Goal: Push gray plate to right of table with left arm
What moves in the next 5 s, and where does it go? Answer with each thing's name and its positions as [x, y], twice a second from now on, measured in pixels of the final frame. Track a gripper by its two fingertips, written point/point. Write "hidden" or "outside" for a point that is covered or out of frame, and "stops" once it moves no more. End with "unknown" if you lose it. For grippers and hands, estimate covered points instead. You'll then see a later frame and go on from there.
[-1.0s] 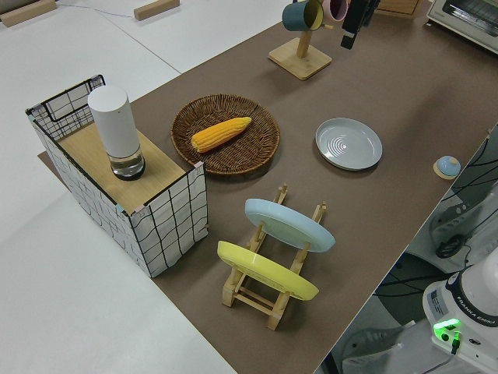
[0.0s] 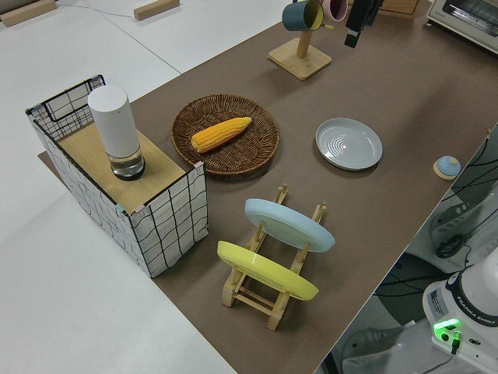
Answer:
gray plate: [349, 144] [349, 144] [349, 144] [349, 144] [349, 144] [349, 144] [349, 144] [349, 144] [349, 144] [352, 140] [359, 132]
black robot gripper: [349, 46]/[368, 25] [352, 44]/[372, 23] [346, 61]/[365, 40] [340, 79]/[357, 57] [333, 98]/[350, 76] [328, 122]/[344, 100] [323, 146]/[338, 123] [320, 164]/[334, 144] [326, 163]/[333, 153] [335, 159]/[338, 153] [344, 152]/[347, 147]

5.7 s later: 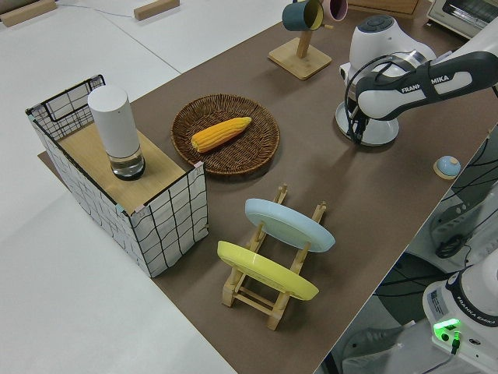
gray plate: [367, 122] [389, 108] [400, 103] [410, 98] [417, 92] [422, 87] stops
black robot gripper: [356, 143]/[359, 139] [384, 129]/[386, 126] [395, 124]/[398, 120] [406, 119]/[409, 115] [413, 114]/[416, 110] [420, 110]/[423, 105] [419, 113]/[429, 99] [406, 108]/[421, 89] [387, 97]/[404, 77] [367, 83]/[386, 64] [347, 70]/[367, 50]

